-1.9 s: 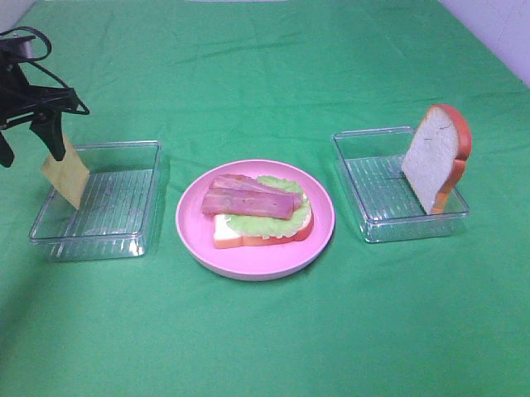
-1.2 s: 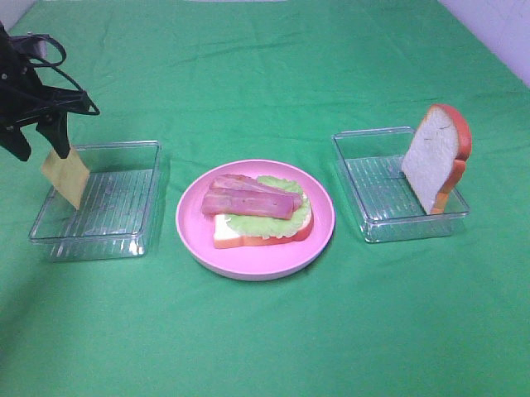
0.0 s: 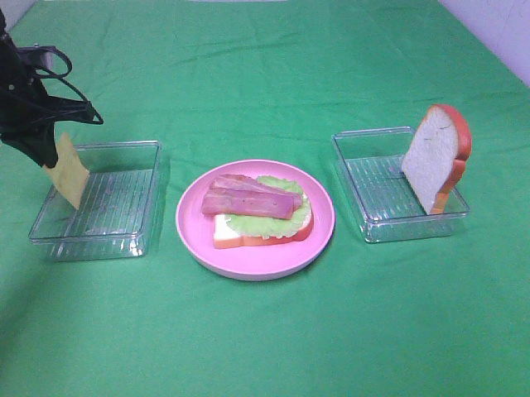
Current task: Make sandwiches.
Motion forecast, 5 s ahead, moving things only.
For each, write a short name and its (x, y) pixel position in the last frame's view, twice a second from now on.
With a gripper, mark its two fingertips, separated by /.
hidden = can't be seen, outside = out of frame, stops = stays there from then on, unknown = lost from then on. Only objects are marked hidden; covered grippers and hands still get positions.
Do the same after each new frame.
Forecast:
yellow cheese slice: (67, 171) (75, 153) (176, 103) (283, 130) (270, 177) (259, 199) stops
left gripper: (45, 166)/(53, 167) (59, 149)/(66, 150) (160, 102)/(165, 96) (269, 130)/(275, 121) (247, 177)/(254, 172) (226, 195)/(246, 192) (211, 134)/(259, 135) (152, 30)/(210, 43) outside outside outside

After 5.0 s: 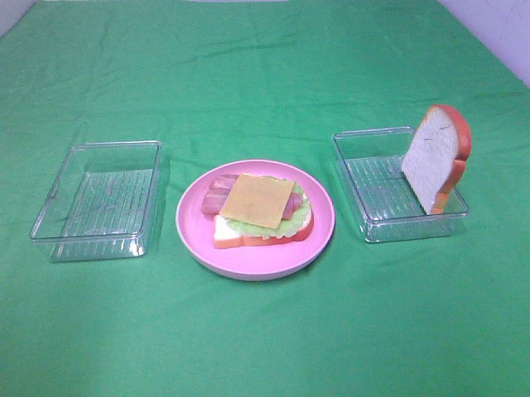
white bread slice: (436, 158) (436, 158) (436, 158) (436, 158) (436, 158) (436, 158) (434, 154) (419, 117) (304, 124) (246, 156) (239, 179)
right gripper: outside outside outside (475, 65)/(528, 70) (450, 96)/(509, 101) (433, 130)/(480, 133) (437, 139)/(460, 135) (427, 100)/(451, 97) (316, 107)/(340, 111) (259, 139)/(282, 147) (253, 164)/(275, 174)

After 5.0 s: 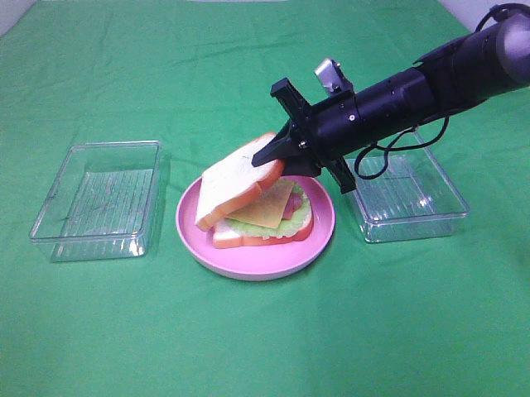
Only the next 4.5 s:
white bread slice: (239, 179) (240, 183) (247, 191) (249, 195) stops
right gripper: (253, 164)/(275, 174) (252, 166)/(275, 178) (244, 158)/(294, 193) (309, 173)/(365, 184) (426, 206)/(475, 198) (525, 299)/(528, 306) outside outside outside outside

